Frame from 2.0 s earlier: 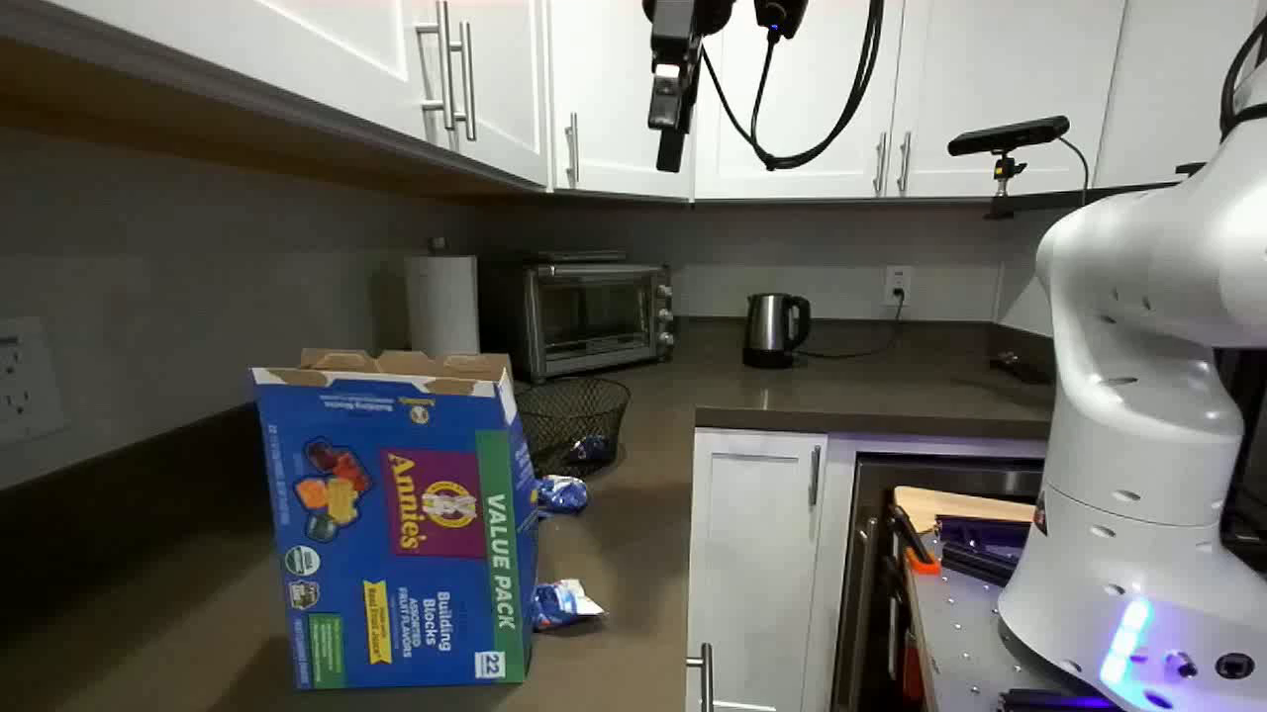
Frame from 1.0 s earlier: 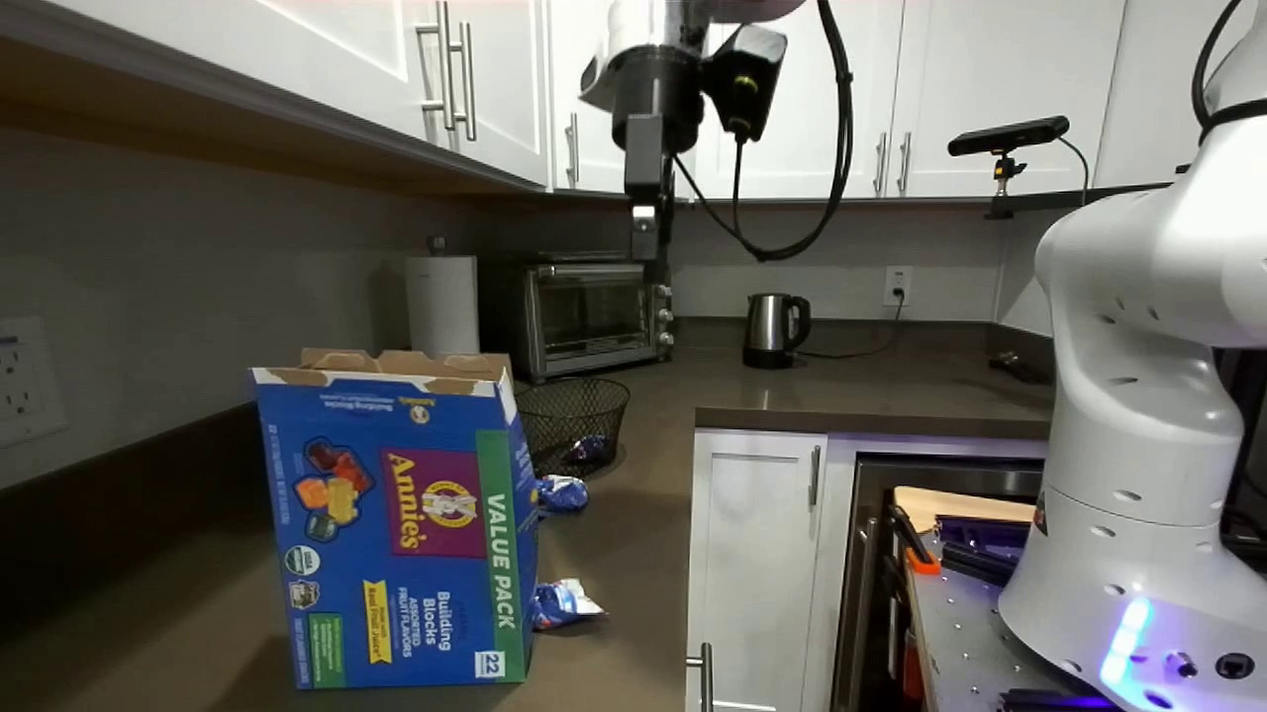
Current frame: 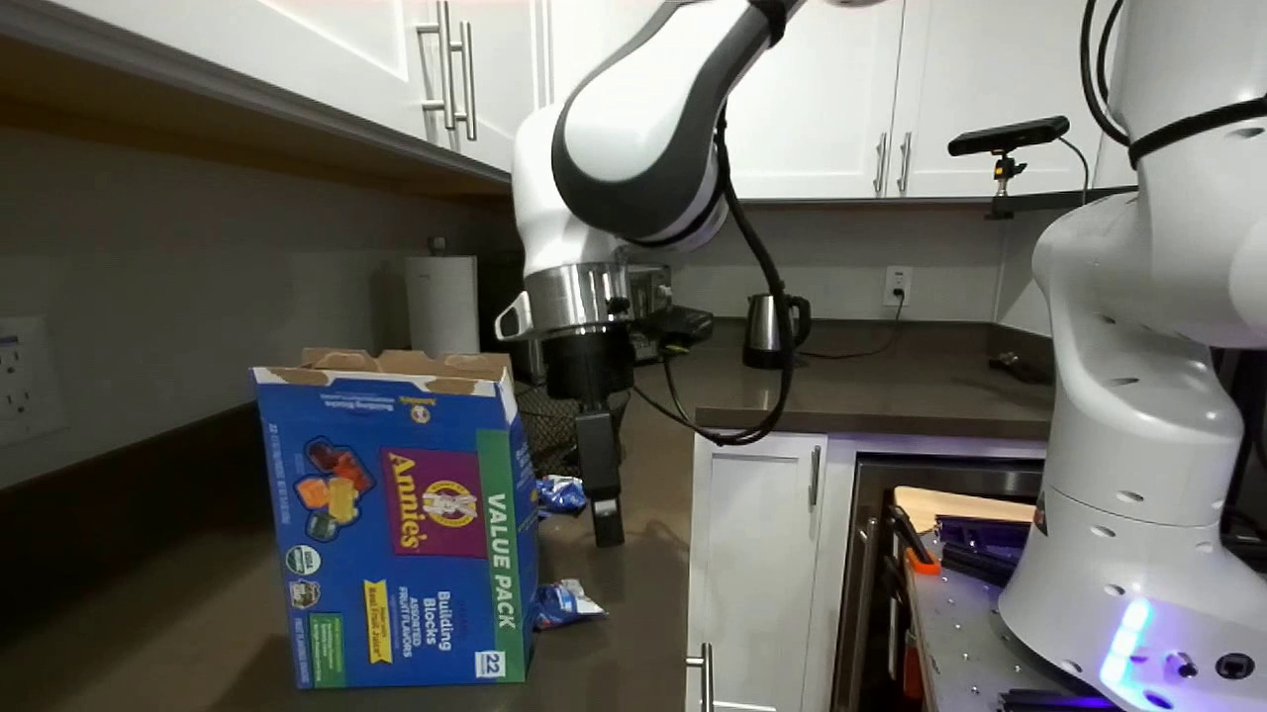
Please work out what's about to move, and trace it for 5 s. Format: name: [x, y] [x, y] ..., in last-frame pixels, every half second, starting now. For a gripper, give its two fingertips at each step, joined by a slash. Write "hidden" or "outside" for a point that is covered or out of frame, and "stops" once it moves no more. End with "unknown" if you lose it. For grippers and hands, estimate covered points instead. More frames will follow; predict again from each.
blue snack pouch: [562, 605] [562, 605] [562, 603] [560, 586] [558, 568] [569, 572] stops
gripper: [611, 511]/[612, 542] [586, 561]/[596, 610] [574, 574]/[587, 618] [567, 578]/[572, 594] [571, 563]/[571, 564] [570, 500]/[571, 502] [576, 462]/[581, 476] [579, 506]/[591, 542] [576, 530]/[593, 576] [572, 552]/[582, 583] [572, 566]/[575, 575]

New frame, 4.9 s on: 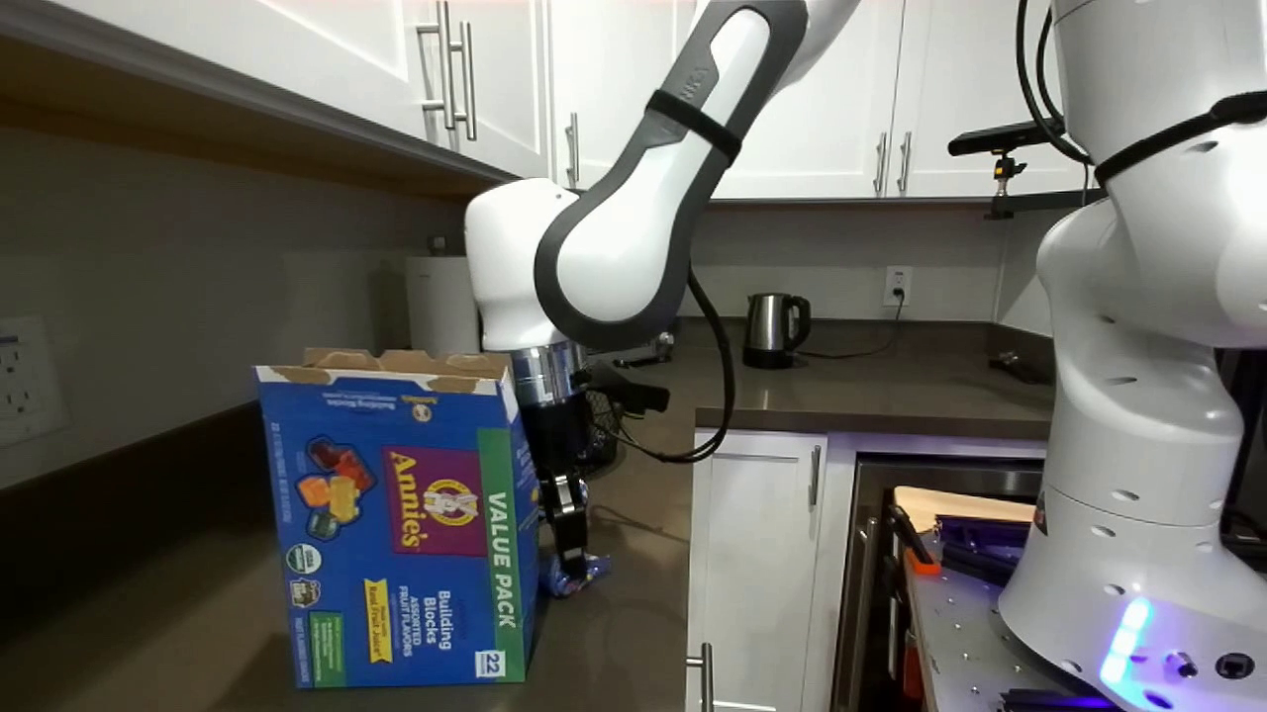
blue snack pouch: [572, 574] [574, 570] [574, 570] [574, 570] [574, 574] [574, 585] [576, 587] [585, 557] [577, 436] [530, 355] [499, 324]
gripper: [573, 565]/[576, 576] [577, 543]/[580, 551] [582, 491]/[586, 501] [585, 525]/[600, 552] [582, 556]/[605, 597] [586, 582]/[601, 613] [591, 595]/[595, 603] [606, 569]/[608, 573] [606, 443]/[608, 446] [552, 369]/[554, 370] [522, 340]/[523, 342]

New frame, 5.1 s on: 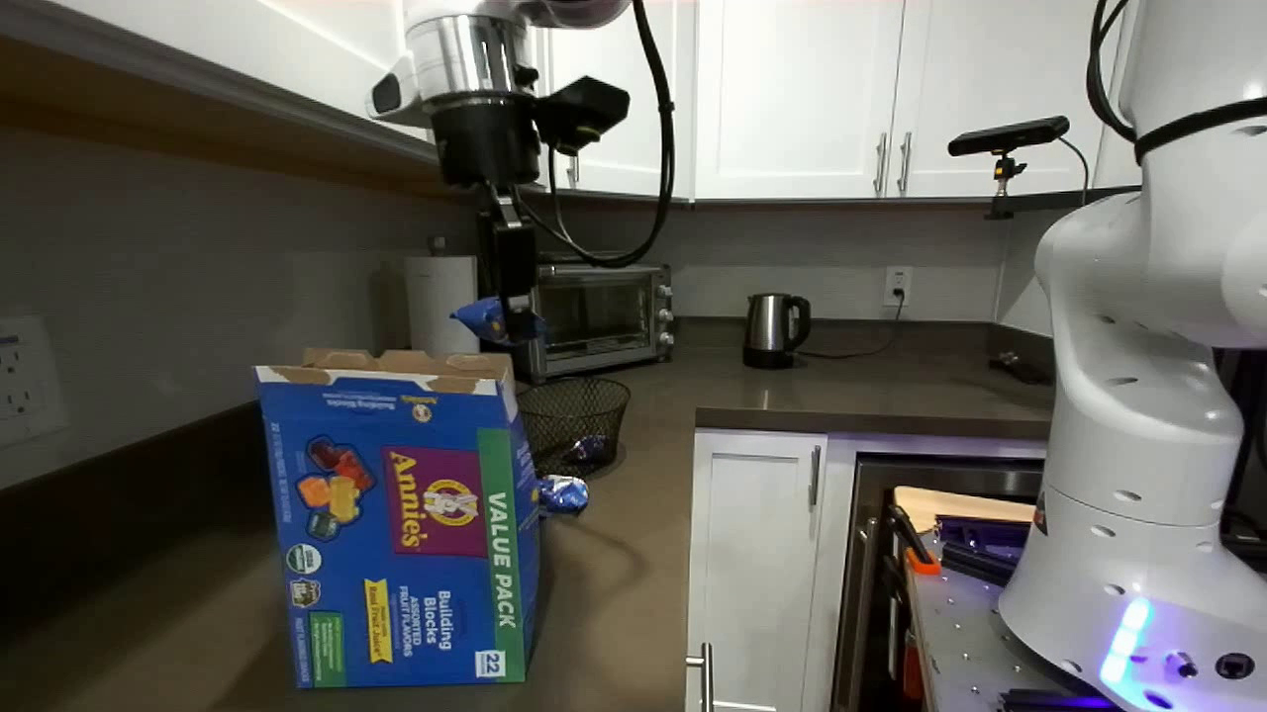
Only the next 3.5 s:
blue snack pouch: [495, 320] [486, 306] [474, 305] [466, 306] [458, 305] hidden hidden hidden
gripper: [521, 338]/[522, 339] [511, 323]/[513, 324] [500, 322]/[501, 323] [493, 326]/[494, 327] [487, 326]/[489, 327] [481, 325]/[486, 327] [467, 312]/[489, 320] [466, 299]/[501, 308]

